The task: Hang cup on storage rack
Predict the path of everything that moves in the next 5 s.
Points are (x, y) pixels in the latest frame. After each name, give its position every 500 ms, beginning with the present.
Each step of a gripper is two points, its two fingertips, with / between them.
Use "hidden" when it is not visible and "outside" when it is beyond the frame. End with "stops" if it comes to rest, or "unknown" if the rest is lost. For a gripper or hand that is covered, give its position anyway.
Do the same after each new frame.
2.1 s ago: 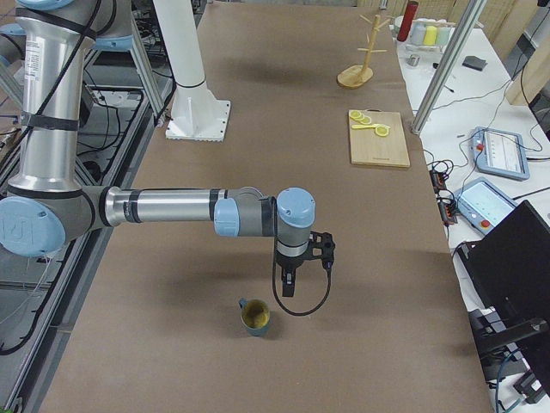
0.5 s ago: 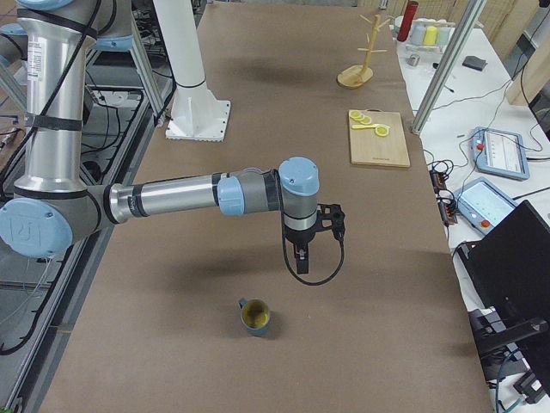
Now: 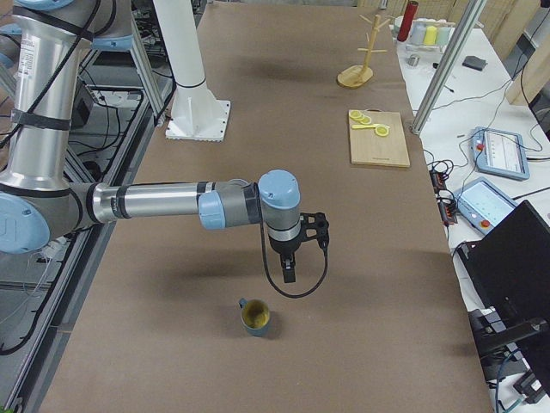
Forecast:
blue mug with yellow inside: (255, 317) (255, 317) (255, 317) (255, 317) (255, 317) (256, 317) (259, 318) (266, 313) (293, 273) (320, 234) (331, 193)
robot's right gripper: (287, 251)/(290, 280) (260, 271)/(260, 301) (247, 302)/(246, 334) (256, 308)/(256, 339) (261, 315)/(261, 344) (259, 318)/(258, 342) (258, 328)/(258, 334) (266, 323)/(266, 324) (291, 297)/(291, 298) (322, 246)/(322, 248) (332, 197)/(332, 198)

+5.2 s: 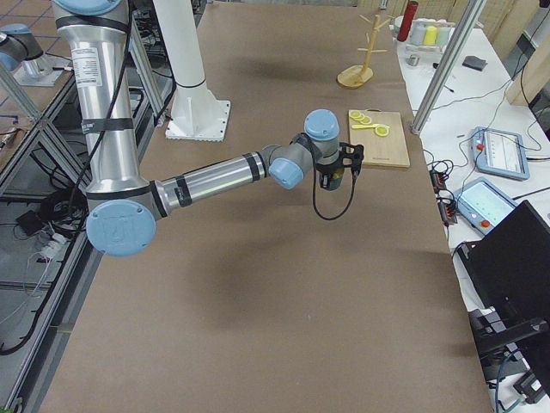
blue mug with yellow inside: (333, 176) (325, 155) (317, 133) (309, 111) stops
robot's left gripper: outside outside outside outside outside outside outside outside (328, 5)/(319, 9) (328, 23)/(319, 27) (328, 49)/(319, 53)
robot's right gripper: (331, 181)/(331, 182) (323, 141)/(322, 141) (308, 122)/(307, 123) (303, 111)/(302, 112) (303, 107)/(302, 107) (300, 108)/(299, 108) (300, 108)/(297, 109) (313, 100)/(302, 109) (328, 109)/(317, 123) (344, 139)/(339, 155) (349, 179)/(348, 199)

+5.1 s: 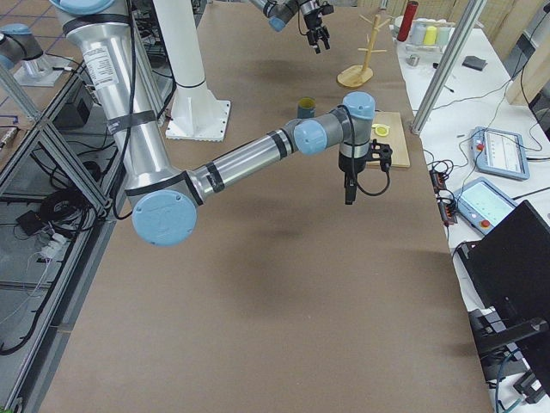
robot's left gripper: (328, 52)/(319, 56) (327, 69)/(318, 74) (324, 81)/(315, 87) (318, 90)/(310, 96) (307, 97)/(299, 104) (306, 100)/(299, 106) (309, 101)/(303, 107) (312, 102)/(306, 107) (314, 102)/(309, 106) stops
robot's right gripper: (348, 185)/(349, 206) (329, 236)/(334, 263) (294, 271)/(299, 302) (286, 273)/(291, 305) stops

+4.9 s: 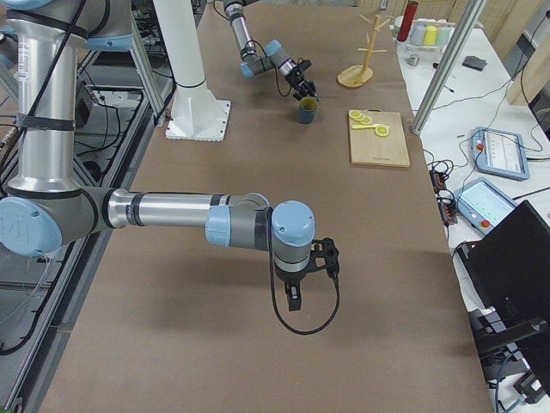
blue mug with yellow inside: (307, 110) (306, 110) (307, 103) (308, 96) (318, 85) (329, 74) (337, 65) (346, 56) (362, 39) (371, 36) (380, 32)
robot's left gripper: (318, 104)/(313, 108) (317, 106)/(313, 109) (314, 105)/(314, 106) (315, 101)/(314, 101) (317, 96)/(317, 96) (326, 86)/(326, 85) (328, 82)/(328, 81) (337, 71)/(337, 71) (356, 55)/(356, 55) (369, 52)/(369, 51) (375, 49)/(376, 49)

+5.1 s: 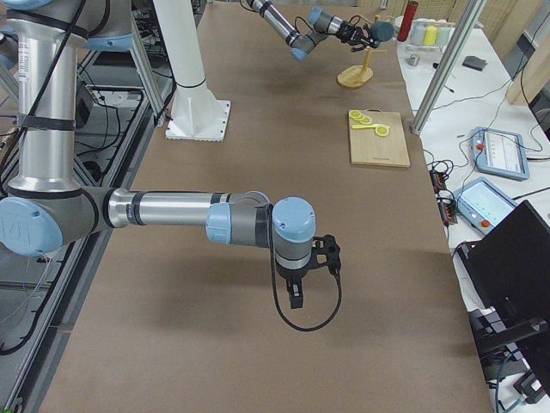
robot's left gripper: (376, 49)/(376, 48) (377, 48)/(377, 48) (378, 48)/(378, 48) (377, 48)/(377, 47) (374, 48)/(374, 47) (373, 49)/(373, 49) (372, 50)/(373, 49) (372, 52)/(372, 50) (366, 58)/(375, 43) (361, 58)/(371, 40) (354, 56)/(364, 38)

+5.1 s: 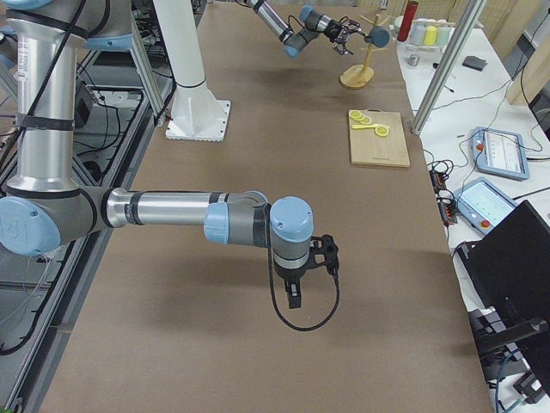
robot's left gripper: (354, 55)/(364, 38) (350, 54)/(361, 36) (335, 47)/(347, 30) (327, 34)/(337, 18) (334, 15)/(338, 4) (338, 10)/(338, 9) (333, 3)/(330, 10) outside/(319, 8) outside/(309, 4) outside outside
robot's right gripper: (289, 270)/(293, 302) (288, 270)/(293, 301) (289, 270)/(293, 301) (289, 270)/(294, 301) (288, 270)/(293, 302) (288, 270)/(293, 302) (289, 269)/(294, 301) (289, 270)/(293, 301) (287, 271)/(292, 302) (282, 274)/(286, 306) (280, 276)/(283, 308)

